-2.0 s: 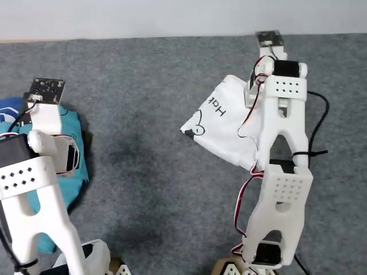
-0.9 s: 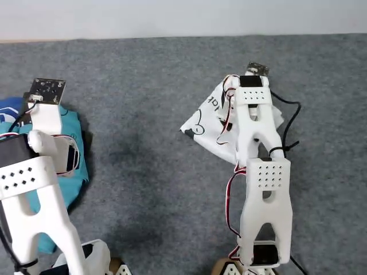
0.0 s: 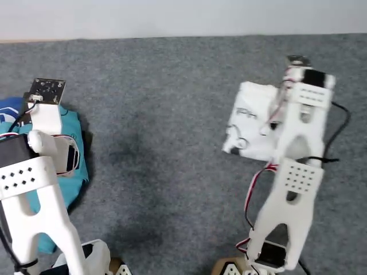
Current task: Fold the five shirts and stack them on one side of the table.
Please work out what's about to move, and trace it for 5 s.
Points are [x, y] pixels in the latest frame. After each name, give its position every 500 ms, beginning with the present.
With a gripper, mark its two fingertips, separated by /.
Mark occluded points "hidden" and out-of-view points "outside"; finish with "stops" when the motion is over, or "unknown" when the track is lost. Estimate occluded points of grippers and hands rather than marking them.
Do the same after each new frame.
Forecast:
white printed shirt: [271, 124] [327, 148] [336, 156] stops
teal printed shirt: [44, 171] [44, 171] [44, 171] [44, 171] [44, 171] [44, 171] [44, 171] [44, 171] [44, 171] [43, 169] [48, 159]
left gripper: [71, 159]/[63, 159] [71, 159]/[63, 159] [71, 159]/[63, 159] [71, 159]/[63, 159] [71, 159]/[63, 159] [72, 159]/[63, 159] [75, 156]/[60, 156] [68, 153]/[46, 149] [57, 165]/[36, 153] [45, 156]/[30, 144] [54, 93]/[46, 89]
right gripper: [274, 126]/[283, 129] [331, 146]/[340, 150] [361, 155]/[366, 160] [353, 154]/[366, 161] [355, 152]/[366, 159] [342, 141]/[357, 146] [306, 134]/[322, 134] [286, 155]/[302, 152] [289, 175]/[306, 170] [291, 187]/[308, 182] [291, 187]/[308, 182]

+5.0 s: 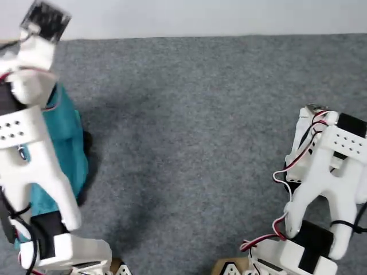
teal printed shirt: [48, 159] [186, 70] [189, 151] [185, 155] [181, 160] stops
left gripper: [54, 93]/[46, 89] [185, 37]/[178, 33] [137, 94]/[130, 91] [103, 115]/[94, 110] [69, 137]/[57, 129] [56, 147]/[42, 137] [57, 149]/[42, 138] [58, 151]/[42, 139] [66, 146]/[52, 131] [103, 166]/[89, 142] [102, 172]/[91, 152]
right gripper: [291, 187]/[308, 182] [291, 187]/[308, 182] [291, 187]/[308, 182] [266, 192]/[283, 182] [242, 197]/[259, 183] [235, 199]/[250, 181] [239, 197]/[252, 179] [244, 196]/[254, 176] [244, 188]/[250, 181] [245, 183]/[251, 177] [245, 183]/[251, 177]

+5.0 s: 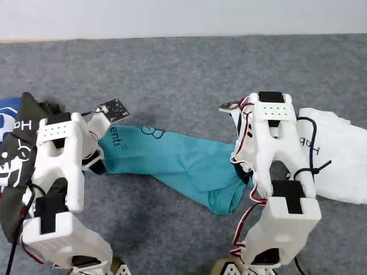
teal printed shirt: [179, 162] [180, 160] [181, 153] [183, 120] [179, 81] [190, 108] [201, 136] [199, 162] [189, 167] [186, 161] [186, 160]
left gripper: [102, 172]/[91, 152] [101, 151]/[96, 145] [94, 117]/[90, 112] [91, 71]/[86, 66] [62, 41]/[58, 35] [51, 80]/[47, 75] [40, 120]/[37, 115] [35, 140]/[31, 136] [62, 142]/[57, 137] [89, 124]/[84, 119] [98, 114]/[94, 109]
right gripper: [245, 183]/[251, 177] [245, 183]/[251, 177] [252, 153]/[258, 148] [276, 93]/[282, 88] [300, 61]/[306, 55] [328, 86]/[331, 80] [356, 110]/[357, 105] [366, 108]/[366, 104] [311, 84]/[315, 80] [261, 68]/[267, 63] [250, 72]/[255, 67]

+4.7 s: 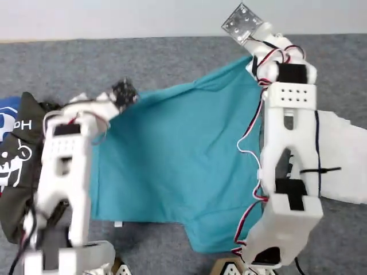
teal printed shirt: [186, 159] [186, 160] [185, 162] [184, 169] [183, 177] [182, 179] stops
left gripper: [94, 113]/[90, 108] [101, 115]/[97, 110] [107, 117]/[103, 112] [101, 138]/[98, 132] [95, 158]/[93, 152] [96, 169]/[95, 163] [96, 174]/[94, 167] [97, 184]/[93, 163] [100, 167]/[95, 147] [100, 156]/[92, 137] [108, 144]/[96, 128]
right gripper: [252, 65]/[257, 60] [249, 76]/[254, 71] [245, 88]/[251, 83] [248, 132]/[253, 127] [251, 176]/[256, 172] [251, 213]/[255, 208] [248, 225]/[252, 219] [241, 229]/[248, 217] [233, 208]/[246, 196] [233, 195]/[248, 182] [238, 180]/[252, 168]

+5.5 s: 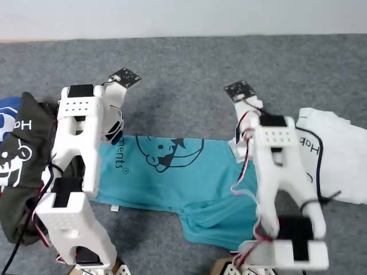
teal printed shirt: [182, 181] [182, 181] [182, 181] [183, 173] [187, 167] stops
left gripper: [118, 142]/[105, 128] [124, 141]/[111, 129] [124, 141]/[111, 129] [124, 138]/[112, 126] [125, 136]/[113, 124] [129, 133]/[116, 121] [176, 148]/[165, 132] [201, 169]/[194, 151] [217, 190]/[215, 171] [227, 202]/[228, 185] [226, 202]/[227, 189]
right gripper: [239, 160]/[256, 150] [236, 154]/[254, 145] [237, 148]/[248, 143] [236, 130]/[245, 126] [239, 120]/[253, 114] [237, 110]/[254, 104] [285, 115]/[304, 111] [309, 134]/[327, 131] [324, 156]/[340, 152] [332, 169]/[348, 165] [332, 169]/[348, 166]

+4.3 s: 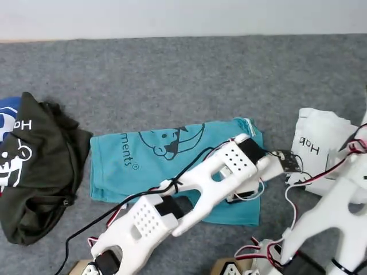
left gripper: [228, 202]/[228, 183] [227, 202]/[227, 187] [226, 202]/[227, 191] [225, 202]/[226, 195] [220, 199]/[221, 193] [214, 184]/[214, 179] [206, 158]/[203, 152] [197, 144]/[192, 136] [201, 147]/[195, 137] [206, 156]/[200, 145] [201, 143]/[194, 132]

